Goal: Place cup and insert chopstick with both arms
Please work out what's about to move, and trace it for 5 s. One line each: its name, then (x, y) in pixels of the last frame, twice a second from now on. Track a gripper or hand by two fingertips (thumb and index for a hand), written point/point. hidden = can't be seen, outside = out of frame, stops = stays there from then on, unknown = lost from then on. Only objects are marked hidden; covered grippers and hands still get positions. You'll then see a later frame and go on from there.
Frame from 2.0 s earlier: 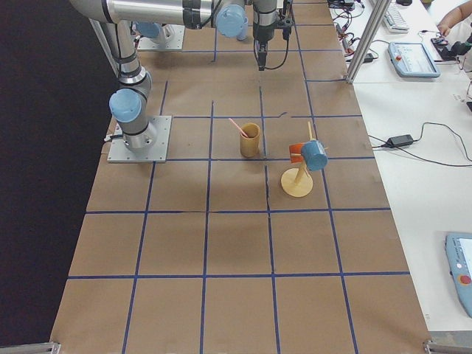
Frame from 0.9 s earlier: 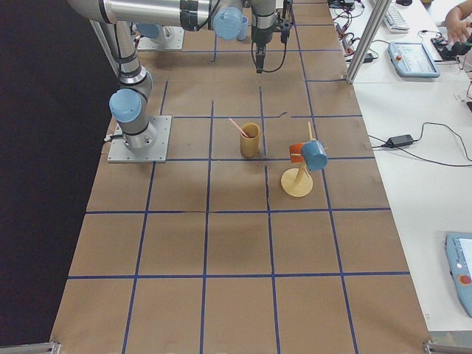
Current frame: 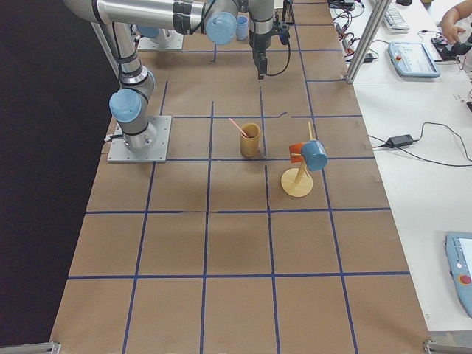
light blue cup: (241, 28) (241, 28) (241, 28) (241, 28) (241, 28) (241, 28) (241, 28) (241, 28) (248, 30) (257, 42) (264, 60)
pink chopstick: (243, 132) (243, 132) (243, 132) (243, 132) (243, 132) (243, 132) (243, 132) (243, 132) (244, 131) (244, 121) (244, 105)
robot's left gripper: outside outside outside outside/(247, 2) (243, 2)/(242, 10) (240, 12)/(240, 19) (241, 16)/(241, 22) (241, 20)/(241, 21) (247, 22)/(247, 22) (256, 33)/(256, 33) (265, 53)/(265, 54)
robot's right gripper: (257, 63)/(261, 79) (250, 90)/(256, 105) (241, 109)/(247, 125) (235, 116)/(239, 131) (233, 116)/(237, 132) (229, 119)/(233, 132) (226, 125)/(228, 132) (225, 126)/(225, 127) (225, 125)/(225, 126) (224, 115)/(224, 116) (222, 94)/(222, 95)

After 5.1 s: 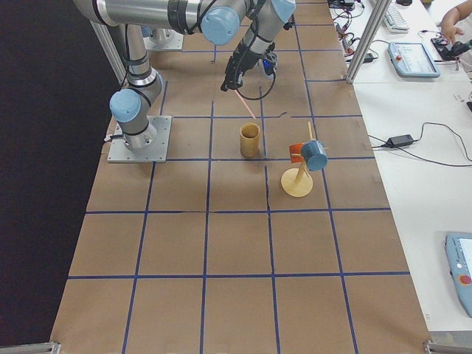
pink chopstick: (244, 103) (247, 89) (248, 76) (245, 67) (242, 59) (241, 50) (241, 43) (247, 38) (253, 33) (257, 34) (259, 40)
robot's left gripper: (266, 56)/(266, 56) (263, 62)/(264, 62) (259, 60)/(259, 61) (259, 59)/(260, 62) (263, 41)/(267, 51) (261, 4)/(264, 13) outside outside stops
robot's right gripper: (222, 91)/(222, 92) (221, 78)/(221, 79) (230, 63)/(230, 64) (231, 54)/(231, 55) (225, 42)/(225, 42) (222, 28)/(222, 29) (230, 18)/(229, 19) (239, 12)/(238, 13) (246, 13)/(245, 13) (249, 17)/(248, 17) (254, 21)/(253, 21)

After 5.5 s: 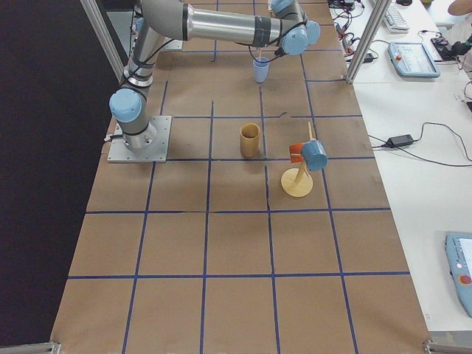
human hand: outside (470, 32)/(465, 41) (465, 32)/(459, 40) (459, 32)/(451, 39) outside outside outside outside (465, 31)/(458, 41) outside outside
robot's right gripper: (256, 27)/(255, 28) (259, 29)/(256, 32) (267, 24)/(252, 35) (264, 20)/(252, 35) (260, 32)/(255, 48) (269, 41)/(267, 56) (267, 47)/(265, 60) (262, 46)/(260, 61) stops

